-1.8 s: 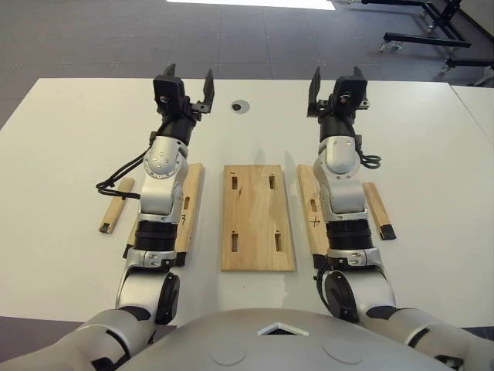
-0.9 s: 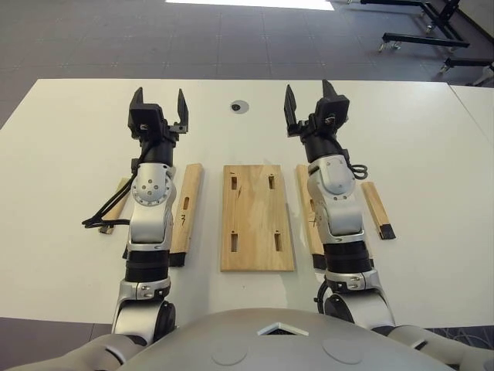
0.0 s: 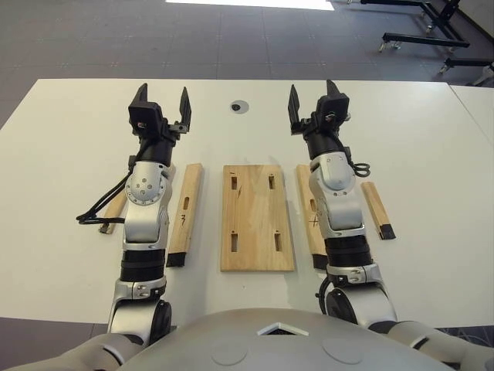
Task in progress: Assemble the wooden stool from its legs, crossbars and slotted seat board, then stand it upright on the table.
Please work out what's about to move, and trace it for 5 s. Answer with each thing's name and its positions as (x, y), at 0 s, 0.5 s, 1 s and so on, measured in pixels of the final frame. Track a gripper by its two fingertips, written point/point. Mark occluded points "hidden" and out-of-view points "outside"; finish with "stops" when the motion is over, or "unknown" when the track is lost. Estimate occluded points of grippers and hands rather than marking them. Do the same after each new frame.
short wooden crossbar: (378, 210) (378, 210) (378, 210) (377, 211) (374, 210) (351, 119) (278, 65) (222, 86) (205, 101) (199, 101) (186, 101)
left gripper: (146, 83)/(185, 87) (145, 96)/(184, 99) (135, 108)/(175, 109) (132, 112)/(172, 111) (129, 115)/(169, 113) (114, 100)/(152, 96) (165, 77)/(184, 72) (210, 71)/(217, 68) (212, 75)/(218, 72) (200, 78)/(206, 74) (184, 79)/(189, 76)
right gripper: (293, 84)/(328, 80) (348, 114)/(385, 107) (364, 175)/(394, 170) (365, 198)/(388, 195) (366, 216)/(383, 214) (343, 130)/(360, 127) (275, 85)/(291, 77) (226, 106)/(239, 94) (211, 121)/(223, 107) (216, 127)/(230, 108) (227, 142)/(246, 113)

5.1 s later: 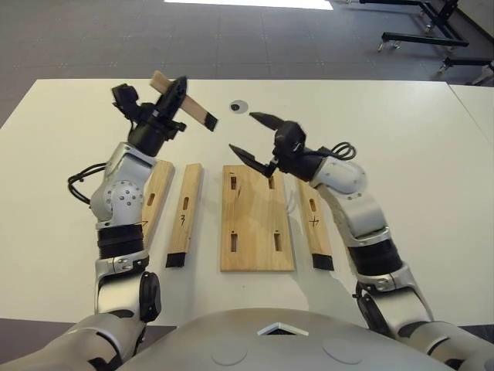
short wooden crossbar: (184, 101) (144, 144) (132, 165) (133, 174) (134, 179) (135, 181) (136, 182) (138, 185) (143, 185) stops
left gripper: (181, 80)/(186, 77) (140, 122)/(147, 121) (130, 145)/(138, 146) (130, 155)/(138, 155) (130, 161)/(139, 161) (132, 163)/(140, 162) (133, 165)/(142, 164) (133, 167)/(143, 167) (126, 154)/(149, 152) (110, 83)/(137, 87) (139, 109)/(160, 115)
right gripper: (229, 145)/(249, 114) (269, 90)/(300, 69) (265, 104)/(296, 83) (264, 106)/(295, 86) (265, 107)/(296, 87) (267, 106)/(299, 86) (270, 105)/(301, 85) (270, 104)/(302, 84) (270, 103)/(302, 83) (270, 100)/(303, 83) (257, 118)/(287, 103)

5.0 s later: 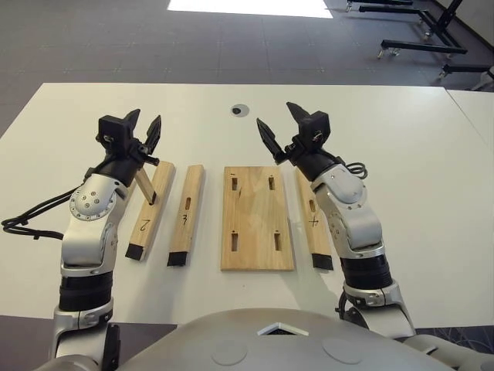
short wooden crossbar: (145, 183) (145, 182) (145, 182) (145, 182) (146, 182) (145, 171) (165, 141) (196, 127) (194, 145) (199, 165) (207, 163)
wooden leg marked 2: (151, 211) (151, 210) (151, 210) (151, 210) (151, 210) (152, 201) (162, 170) (174, 156) (185, 182) (191, 188) (191, 187)
left gripper: (139, 109)/(160, 115) (138, 103)/(159, 106) (130, 157)/(156, 162) (123, 212)/(154, 217) (129, 224)/(156, 229) (134, 223)/(159, 225) (140, 181)/(159, 181) (149, 154)/(164, 157) (155, 194)/(175, 201) (161, 204)/(180, 214) (161, 199)/(181, 211)
right gripper: (257, 118)/(287, 103) (269, 106)/(301, 90) (276, 114)/(308, 99) (283, 121)/(315, 108) (280, 122)/(312, 109) (279, 120)/(311, 107) (277, 100)/(304, 90) (279, 73)/(298, 69) (286, 71)/(306, 70) (280, 76)/(302, 73) (276, 80)/(298, 76)

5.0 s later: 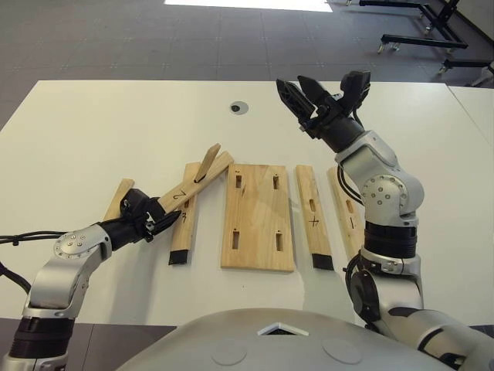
short wooden crossbar: (207, 163) (200, 155) (195, 142) (191, 129) (213, 43) (227, 24) (229, 30) (240, 38) (242, 37) (245, 39) (254, 35)
wooden leg marked 2: (191, 187) (189, 181) (182, 172) (176, 164) (217, 92) (244, 73) (253, 78) (264, 88) (267, 85) (273, 88) (291, 78)
left gripper: (161, 199)/(181, 211) (158, 187)/(176, 199) (156, 178)/(174, 189) (153, 169)/(172, 179) (173, 115)/(197, 120) (186, 113)/(206, 113) (193, 120)/(211, 121) (201, 126)/(220, 129) (204, 125)/(221, 128) (210, 124)/(220, 130) (196, 126)/(203, 132)
right gripper: (276, 80)/(298, 76) (275, 81)/(296, 78) (281, 75)/(303, 73) (287, 68)/(309, 68) (296, 48)/(305, 54) (320, 23)/(341, 11) (303, 36)/(315, 17) (288, 35)/(302, 23) (279, 35)/(294, 25) (288, 26)/(300, 20) (301, 17)/(312, 10)

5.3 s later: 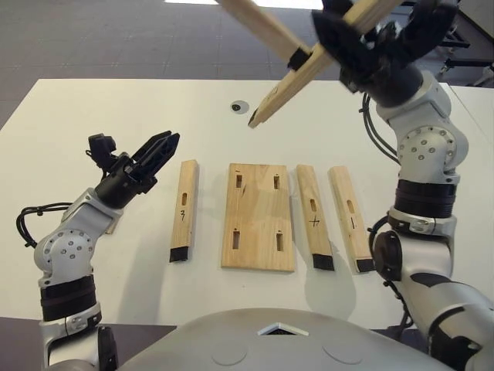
short wooden crossbar: (264, 27) (253, 102) (254, 130) (258, 140) (260, 145) (260, 152) (259, 153) (258, 146) stops
wooden leg marked 2: (314, 63) (306, 104) (305, 123) (306, 133) (308, 140) (307, 146) (304, 146) (301, 140) stops
left gripper: (171, 131)/(180, 134) (169, 145)/(180, 151) (170, 151)/(183, 158) (172, 155)/(185, 162) (171, 159)/(185, 166) (172, 163)/(186, 171) (175, 164)/(189, 172) (177, 166)/(191, 174) (169, 170)/(185, 178) (145, 175)/(170, 182) (129, 176)/(159, 182)
right gripper: (312, 12)/(323, 0) (282, 101)/(286, 75) (279, 127)/(279, 101) (283, 134)/(281, 111) (286, 139)/(285, 117) (286, 146)/(284, 123) (282, 143)/(279, 120) (282, 113)/(282, 79) (299, 89)/(315, 52) (329, 118)/(366, 102) (340, 179)/(384, 170)

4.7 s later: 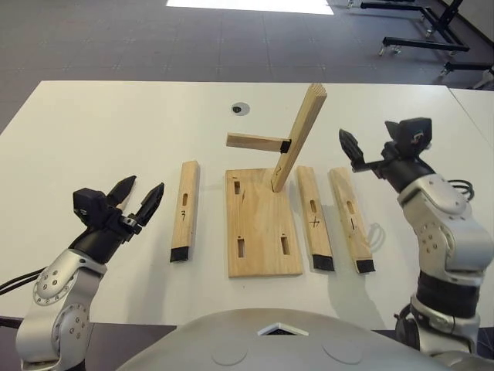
wooden leg marked 1: (351, 219) (351, 219) (351, 219) (360, 141) (316, 28) (225, 66) (192, 117) (181, 127) (172, 129) (147, 123) (125, 106)
left gripper: (136, 176)/(164, 183) (124, 176)/(156, 181) (127, 170)/(159, 175) (117, 153)/(149, 156) (124, 85)/(149, 106) (170, 87)/(185, 117) (201, 102)/(212, 134) (199, 107)/(209, 134) (190, 110)/(199, 131) (166, 105)/(176, 123) (137, 94)/(152, 107)
right gripper: (340, 130)/(386, 121) (340, 211)/(383, 202) (338, 241)/(370, 232) (349, 169)/(373, 169) (308, 30)/(336, 30) (250, 117)/(269, 96) (232, 173)/(244, 148) (244, 174)/(253, 145) (261, 167)/(268, 133) (294, 143)/(301, 98) (349, 79)/(364, 27)

